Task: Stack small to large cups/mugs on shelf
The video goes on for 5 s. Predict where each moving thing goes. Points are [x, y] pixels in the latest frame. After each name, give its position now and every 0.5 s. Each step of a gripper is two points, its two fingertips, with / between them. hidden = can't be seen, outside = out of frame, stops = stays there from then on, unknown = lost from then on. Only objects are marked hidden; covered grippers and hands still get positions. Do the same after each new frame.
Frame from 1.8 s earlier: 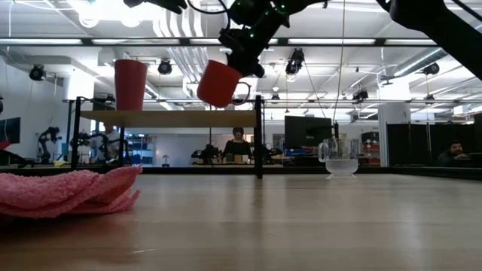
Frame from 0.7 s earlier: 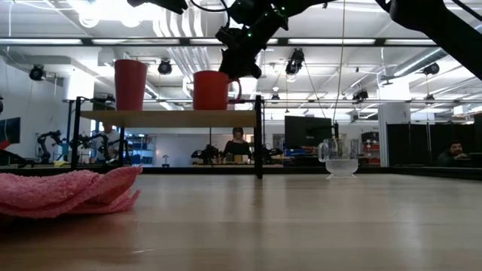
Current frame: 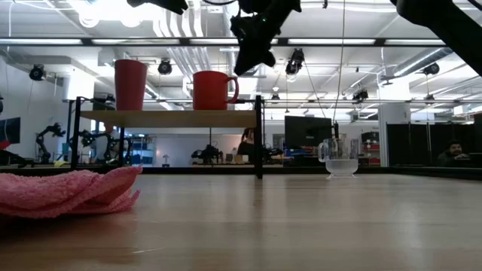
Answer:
red mug with handle: [214, 90] [214, 90] [214, 90] [201, 92] [197, 92] [193, 92] stops
robot's right gripper: [236, 73]/[237, 74] [240, 80]/[240, 80] [232, 87]/[232, 87] [218, 81]/[218, 81] [215, 80]/[215, 80] [208, 76]/[208, 76] [205, 69]/[205, 69] [276, 72]/[276, 73] [284, 83]/[286, 85] [297, 72]/[299, 73] [329, 100]/[332, 102]

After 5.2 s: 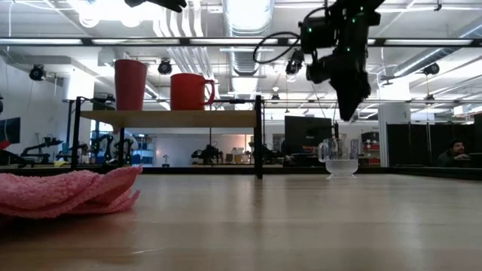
clear glass mug: [340, 158] [340, 158] [333, 148] [298, 97] [269, 72] [248, 88] [242, 92] [241, 92] stops
robot's right gripper: [342, 120]/[344, 121] [341, 137]/[343, 138] [334, 149]/[335, 149] [308, 95]/[308, 95] [254, 59]/[254, 59] [246, 85]/[246, 85] [241, 84]/[241, 84] [240, 84]/[240, 84] [237, 83]/[237, 83] [230, 74]/[233, 77] outside

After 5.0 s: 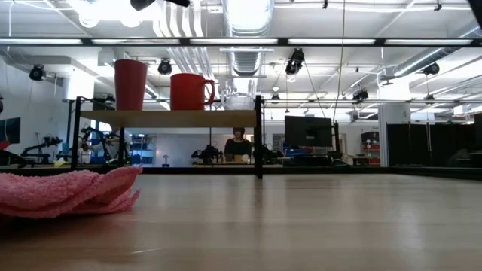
robot's left gripper: [183, 2]/[184, 1] outside outside outside outside outside outside outside [113, 23]/[113, 23] [117, 37]/[117, 37] [116, 36]/[116, 36]
robot's right gripper: outside outside outside outside outside outside [332, 21]/[332, 21] [344, 47]/[344, 47] [351, 58]/[351, 58] [356, 98]/[356, 99] [356, 90]/[356, 90]

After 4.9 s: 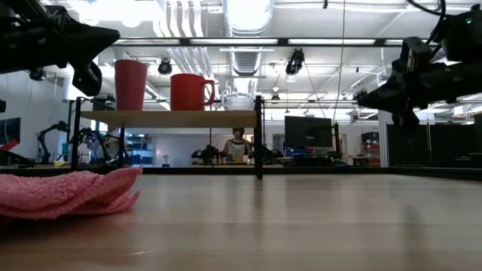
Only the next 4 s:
robot's right gripper: [358, 104]/[358, 104] [370, 66]/[370, 66] [368, 89]/[368, 89] [368, 95]/[368, 95] stops

